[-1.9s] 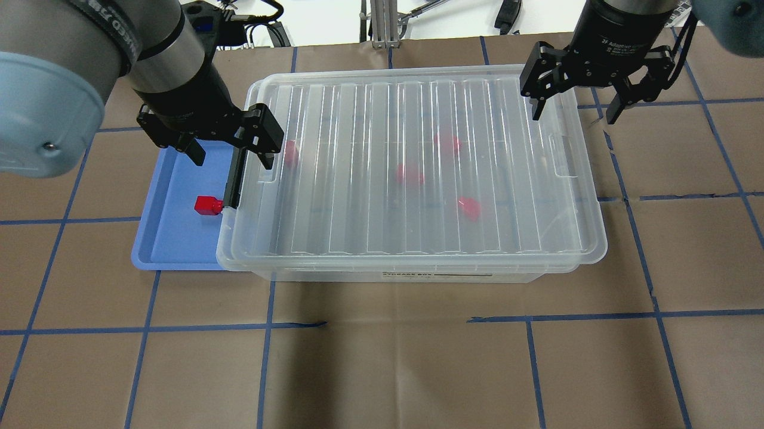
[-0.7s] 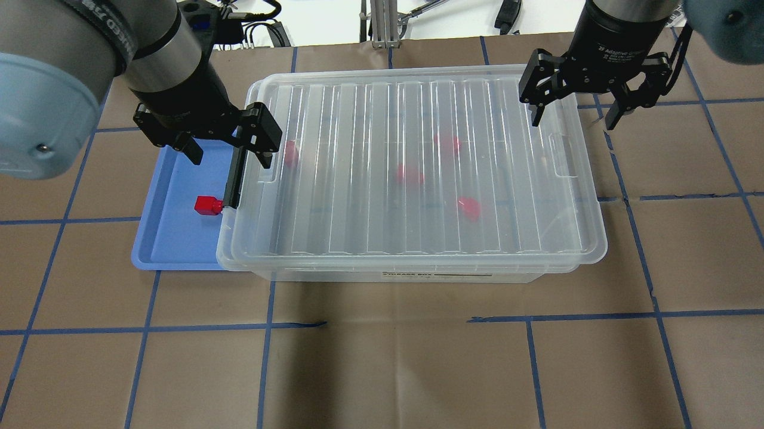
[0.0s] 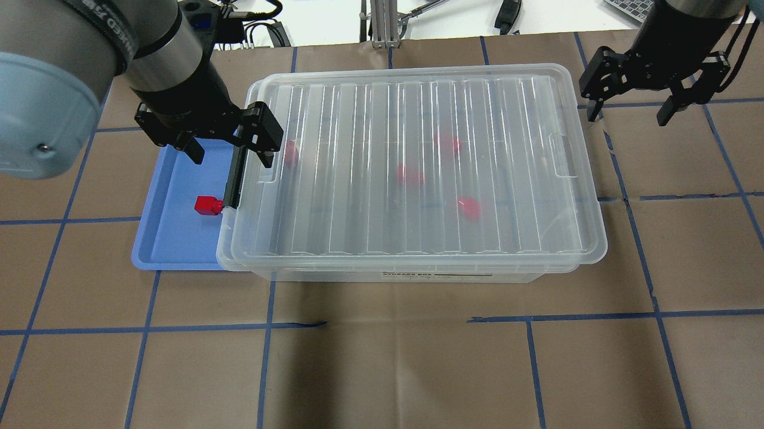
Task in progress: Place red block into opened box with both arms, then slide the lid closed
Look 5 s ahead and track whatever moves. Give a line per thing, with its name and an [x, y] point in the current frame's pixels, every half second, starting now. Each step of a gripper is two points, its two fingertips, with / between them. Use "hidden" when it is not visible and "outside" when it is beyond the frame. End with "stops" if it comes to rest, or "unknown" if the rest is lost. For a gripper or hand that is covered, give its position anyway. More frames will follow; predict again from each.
clear ribbed plastic lid: [413, 166] [413, 166] [413, 166] [413, 166] [424, 166] [443, 167] [461, 166] [479, 165] [496, 164] [513, 164] [528, 164]
robot's left gripper: [204, 159]/[267, 161] [203, 159]/[267, 162] [203, 164]/[266, 167] [204, 166]/[267, 170] [205, 165]/[267, 169] [202, 161]/[256, 180] [182, 162]/[214, 196] [156, 152]/[160, 198] [161, 162]/[158, 205] [188, 176]/[182, 214] [209, 183]/[202, 219]
robot's right gripper: [589, 117]/[654, 122] [579, 140]/[636, 145] [571, 160]/[625, 165] [576, 169]/[630, 172] [585, 171]/[641, 172] [605, 173]/[661, 169] [621, 170]/[676, 162] [639, 168]/[692, 157] [658, 169]/[712, 156] [678, 169]/[731, 155] [695, 168]/[748, 153]

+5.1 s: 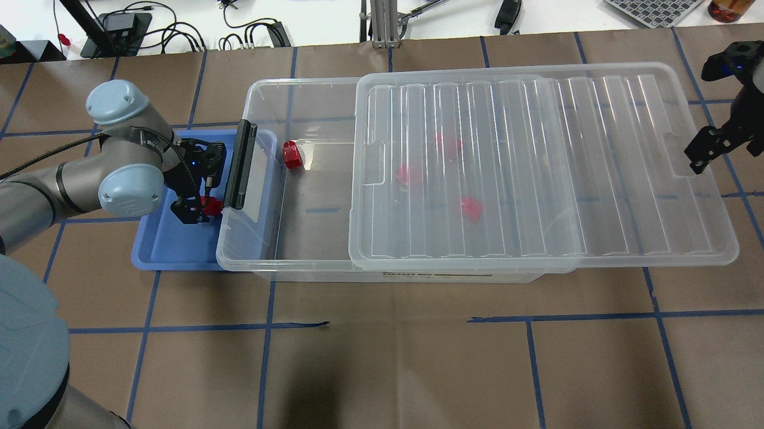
red block: [209, 205] [209, 205] [207, 197] [192, 184] [208, 170] [262, 172] [281, 188] [294, 198] [300, 208] [302, 214] [301, 214]
robot's left gripper: [211, 184]/[204, 219] [209, 186]/[203, 215] [206, 194]/[204, 207] [187, 179]/[184, 193] [193, 161]/[191, 178] [255, 164]/[254, 182] [276, 181]/[274, 197] [287, 191]/[285, 205] [295, 201]/[293, 215] [296, 193]/[291, 222] [287, 175]/[282, 212]
robot's right gripper: [697, 168]/[750, 153] [707, 158]/[763, 142] [704, 119]/outside [643, 104]/[713, 101] [576, 97]/[646, 103] [551, 102]/[620, 107] [544, 105]/[613, 110] stops

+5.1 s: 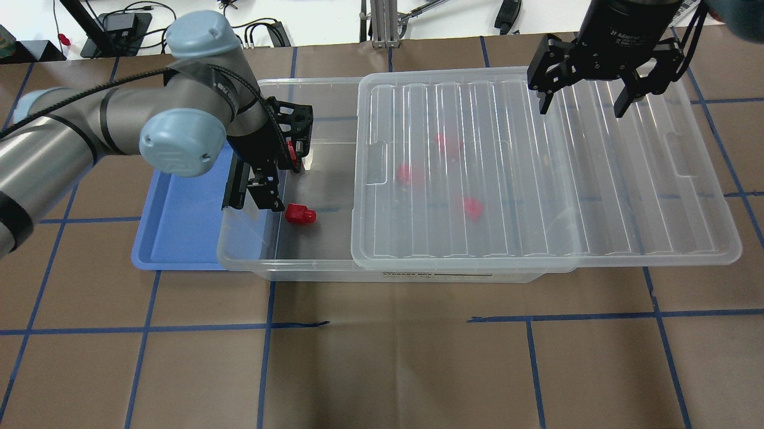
clear ribbed plastic lid: [532, 164] [532, 164] [532, 164] [532, 164] [532, 164] [532, 164] [532, 164] [530, 164] [528, 163] [519, 163] [500, 163]
robot's left gripper: [284, 171]/[278, 209] [263, 153]/[257, 197] [232, 139]/[239, 185] [177, 139]/[213, 175] [164, 148]/[223, 155] [160, 153]/[223, 149] stops
robot's right gripper: [544, 110]/[613, 113] [544, 109]/[613, 113] [552, 108]/[620, 109] [635, 101]/[702, 96] [725, 106]/outside [745, 134]/outside [737, 166]/outside [729, 176]/outside [720, 181]/outside [702, 180]/[756, 179] [683, 178]/[736, 178]

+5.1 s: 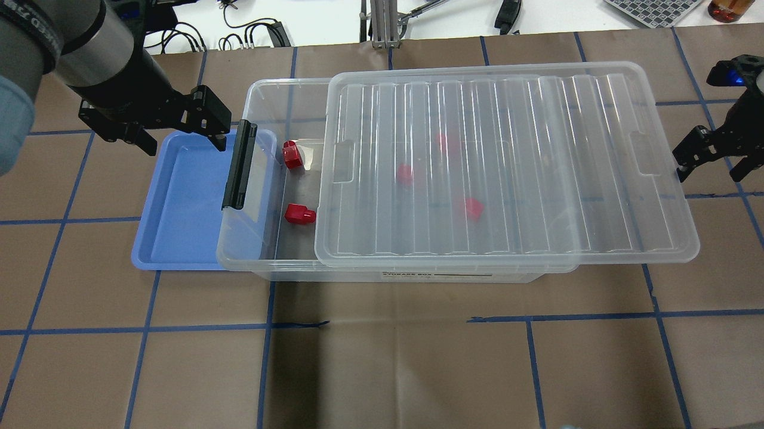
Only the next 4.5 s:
clear ribbed plastic lid: [497, 163] [477, 163] [452, 164] [434, 164] [424, 164] stops
robot's right gripper: [679, 178]/[732, 178] [657, 175]/[708, 174] [628, 172]/[680, 170] [609, 174]/[659, 174] [597, 173]/[646, 173] [605, 166]/[655, 164] [642, 126]/[700, 120] [622, 101]/[688, 98] [557, 99]/[626, 100] [537, 104]/[605, 106]

